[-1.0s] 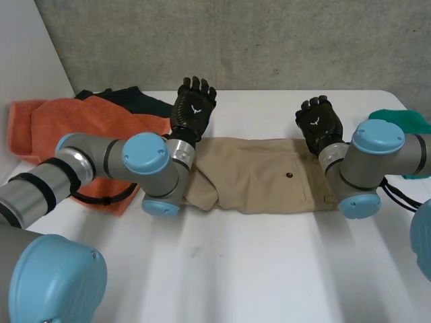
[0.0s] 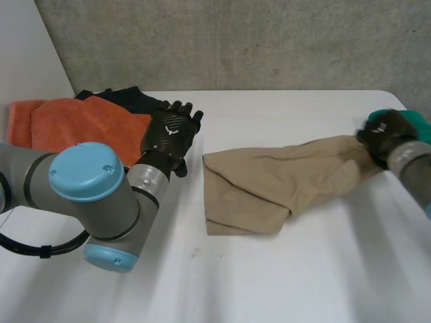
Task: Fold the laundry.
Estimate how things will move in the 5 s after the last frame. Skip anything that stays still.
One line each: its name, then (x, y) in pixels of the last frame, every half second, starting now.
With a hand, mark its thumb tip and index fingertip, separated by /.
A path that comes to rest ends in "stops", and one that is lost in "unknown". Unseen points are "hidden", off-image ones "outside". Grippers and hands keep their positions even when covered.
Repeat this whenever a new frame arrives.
khaki shorts: (280, 183) (286, 182) (293, 186) (292, 186) (290, 187) (288, 188) (288, 188) (287, 189) (288, 189) (284, 191) (271, 195)
left robot hand: (182, 174)/(200, 113) (176, 166)/(191, 101) (221, 213)/(240, 167) (214, 222)/(229, 180) (202, 233)/(218, 188) (204, 236)/(222, 187) (213, 227)/(230, 185) (198, 231)/(213, 182) (192, 235)/(212, 173) (196, 229)/(214, 167) (210, 223)/(226, 165)
right robot hand: (370, 153)/(358, 137) (244, 215)/(196, 175) (354, 195)/(334, 143) (355, 199)/(337, 147) (356, 202)/(339, 150) (359, 205)/(340, 154) (364, 207)/(344, 157) (372, 211)/(351, 167) (385, 194)/(365, 164) (376, 168)/(359, 143) (334, 187)/(313, 152)

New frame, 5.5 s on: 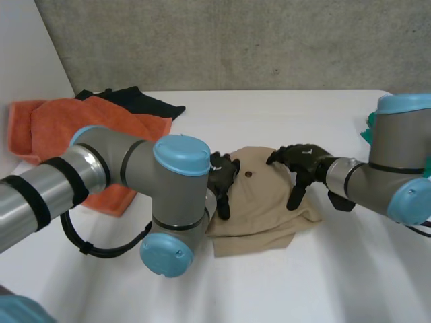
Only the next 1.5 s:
khaki shorts: (257, 199) (252, 199) (246, 198) (242, 198)
left robot hand: (225, 216)/(237, 163) (226, 206)/(249, 145) (228, 195)/(260, 127) (228, 189)/(267, 116)
right robot hand: (291, 207)/(268, 162) (283, 214)/(256, 166) (276, 222)/(245, 170) (271, 227)/(238, 173)

